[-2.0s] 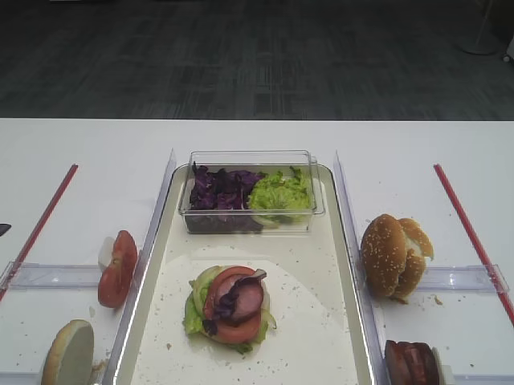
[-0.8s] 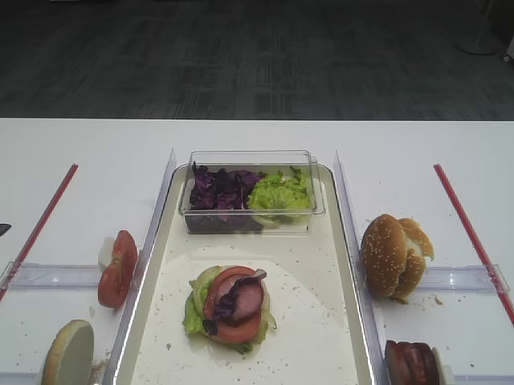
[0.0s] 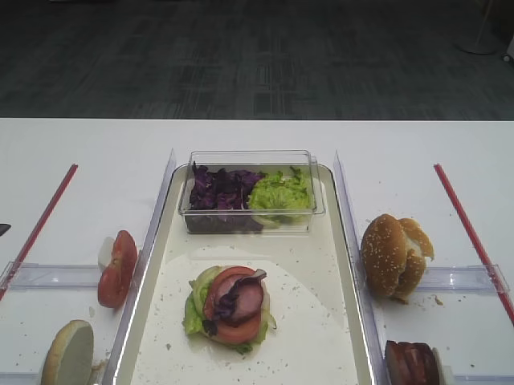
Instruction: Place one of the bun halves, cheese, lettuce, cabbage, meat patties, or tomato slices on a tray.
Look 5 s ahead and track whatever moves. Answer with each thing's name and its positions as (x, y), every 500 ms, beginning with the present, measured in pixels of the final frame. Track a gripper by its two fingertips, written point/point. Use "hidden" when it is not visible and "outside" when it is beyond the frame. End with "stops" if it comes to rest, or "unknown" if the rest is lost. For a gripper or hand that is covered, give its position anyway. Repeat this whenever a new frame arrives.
robot's right gripper: outside (498, 208)/outside (483, 207)/outside (471, 213)/outside (406, 202)/(468, 201) (359, 201)/(422, 201) (349, 220)/(412, 218) (342, 240)/(402, 238) (339, 242)/(390, 241) (342, 248)/(384, 247) (351, 248)/(382, 246)

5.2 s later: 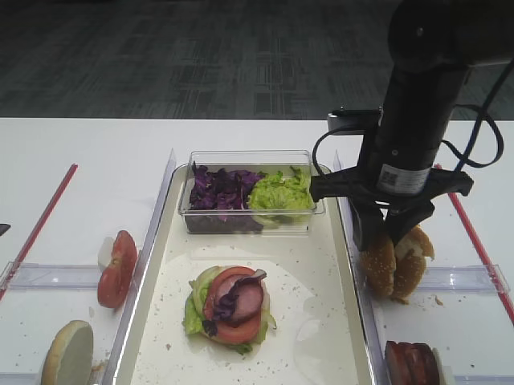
sesame bun top: (378, 256) (378, 256) (378, 252) (377, 248) (377, 245) (366, 226) (354, 207) (322, 201) (288, 230) (257, 256) (237, 251)
robot's right gripper: (355, 247)/(381, 246) (363, 247)/(378, 246) (364, 247)/(377, 246) (366, 249)/(379, 248) (363, 234)/(376, 233) (352, 203)/(366, 202) (349, 194)/(362, 194) (308, 181)/(320, 182) (287, 221)/(299, 224) (252, 240)/(262, 243) (240, 231)/(249, 235)

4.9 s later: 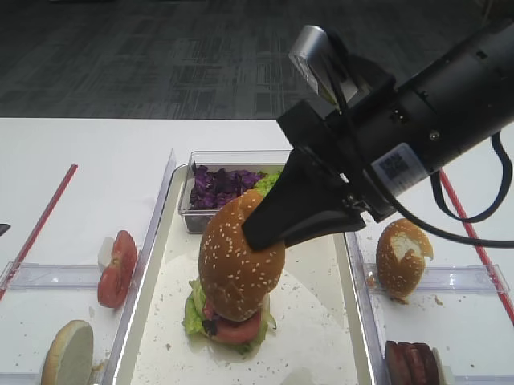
sesame bun top: (242, 255) (225, 240) (220, 237) (234, 261) (229, 266) (227, 269) (228, 281) (226, 285) (226, 286) (226, 288) (228, 291)
robot's right gripper: (244, 235)/(253, 239) (224, 222)/(233, 227) (231, 214)/(237, 219) (239, 243)/(244, 248) (237, 251)/(242, 256) (235, 254)/(239, 259) (235, 270)/(240, 274) (234, 269)/(238, 274) (235, 273)/(239, 277) (235, 273)/(239, 277) (234, 271)/(243, 280)

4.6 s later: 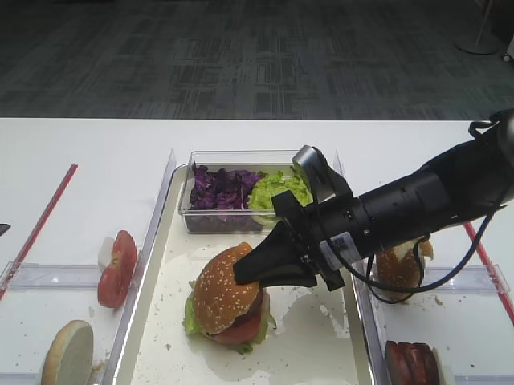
robot's right gripper: (235, 273)/(239, 277) (233, 270)/(243, 280) (228, 265)/(249, 285) (226, 265)/(251, 290) (227, 271)/(253, 296) (237, 267)/(263, 293) (260, 249)/(284, 276) (268, 233)/(297, 255) (290, 194)/(326, 208) (350, 164)/(391, 162) (389, 167)/(431, 156)

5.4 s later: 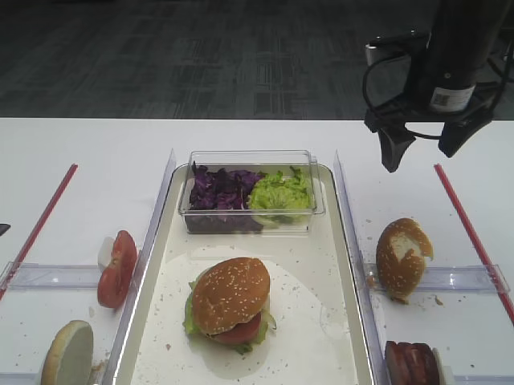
robot's right gripper: (391, 167)/(434, 155) (437, 158)/(483, 150) (487, 154)/outside (488, 151)/outside outside outside outside outside stops

